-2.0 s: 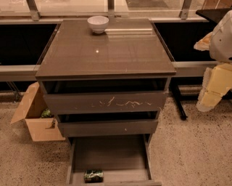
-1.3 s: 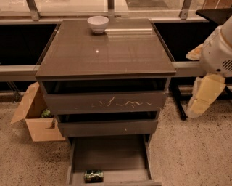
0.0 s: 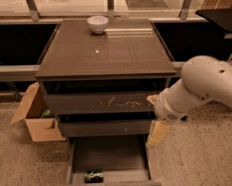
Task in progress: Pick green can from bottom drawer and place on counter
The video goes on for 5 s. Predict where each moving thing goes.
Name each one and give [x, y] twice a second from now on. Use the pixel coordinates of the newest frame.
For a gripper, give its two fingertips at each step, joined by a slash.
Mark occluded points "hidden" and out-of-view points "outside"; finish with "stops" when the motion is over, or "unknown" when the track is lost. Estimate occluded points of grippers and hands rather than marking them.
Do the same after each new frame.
robot gripper with yellow fingers: [150, 146]/[147, 98] [139, 153]/[137, 109] [134, 158]/[132, 116] [128, 161]/[127, 123] [122, 164]/[121, 129] [116, 167]/[115, 135] [109, 168]/[108, 139] [105, 170]/[105, 142] [104, 170]/[103, 143] [101, 170]/[100, 144] [96, 173]/[96, 147]

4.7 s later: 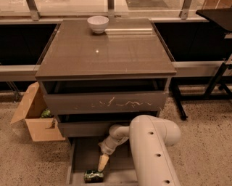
robot gripper with yellow fingers: [100, 171]/[99, 144] [94, 175]/[94, 148] [92, 178]/[92, 151] [91, 180]/[91, 154] [90, 182]/[90, 156] [90, 183]/[90, 160] [91, 184]/[92, 165] [91, 183]/[92, 168] [92, 180]/[92, 168] stops

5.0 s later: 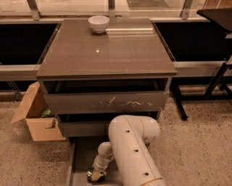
green can: [96, 175] [99, 177] [100, 177] [100, 173] [100, 170] [99, 169] [100, 167] [100, 164] [103, 156] [107, 145] [107, 143]
robot gripper with yellow fingers: [93, 181]/[94, 168] [96, 184]/[96, 169] [98, 185]/[96, 169] [99, 180]/[97, 164] [100, 179]/[97, 162] [99, 177]/[96, 161] [100, 175]/[96, 159] [101, 173]/[97, 156] [104, 164]/[99, 148] [107, 154]/[102, 137] [108, 152]/[102, 135]

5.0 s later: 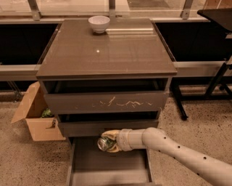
green can: [107, 143] [108, 141] [110, 135] [113, 127] [116, 117] [118, 111] [124, 101] [130, 86] [128, 71] [126, 56] [125, 52]
robot gripper with yellow fingers: [108, 152]/[102, 135] [109, 149]/[103, 132] [112, 144]/[104, 126] [116, 136]/[106, 118] [120, 126]/[109, 108] [122, 119]/[110, 101] [129, 109]/[115, 91] [135, 94]/[120, 76] [133, 79]/[118, 62] [131, 65]/[117, 48] [130, 60]/[116, 44]

